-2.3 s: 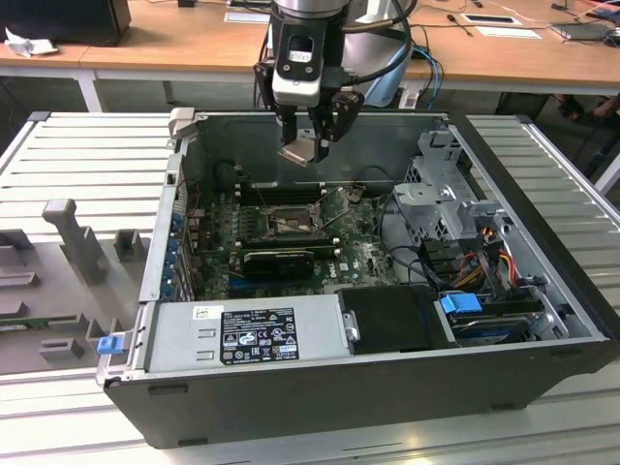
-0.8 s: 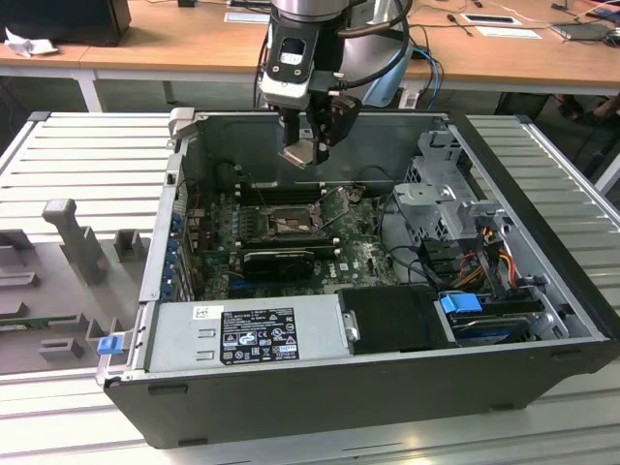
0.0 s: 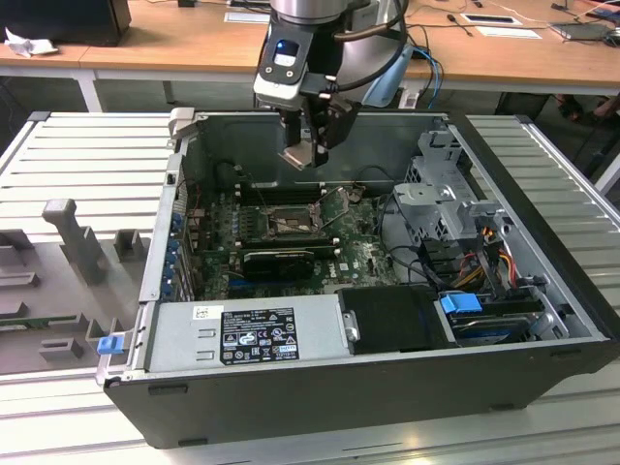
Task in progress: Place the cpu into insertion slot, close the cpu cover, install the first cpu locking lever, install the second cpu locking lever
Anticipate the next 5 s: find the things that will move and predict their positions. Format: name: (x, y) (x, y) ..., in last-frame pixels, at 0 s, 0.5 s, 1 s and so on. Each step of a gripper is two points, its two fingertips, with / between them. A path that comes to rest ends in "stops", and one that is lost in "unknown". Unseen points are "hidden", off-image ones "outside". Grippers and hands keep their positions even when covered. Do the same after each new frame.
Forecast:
silver cpu chip: (303, 154) (303, 155) (303, 156) (303, 157) (303, 159) (303, 160) (302, 163) (302, 165) (302, 167) stops
gripper: (317, 164)/(295, 148) (317, 165)/(295, 148) (316, 166)/(297, 149) (316, 167)/(299, 149) (315, 170)/(300, 151) (315, 173)/(300, 154) (315, 175)/(300, 156) (315, 177)/(299, 158) (314, 178)/(300, 159) (314, 180)/(301, 161) (313, 183)/(302, 163)

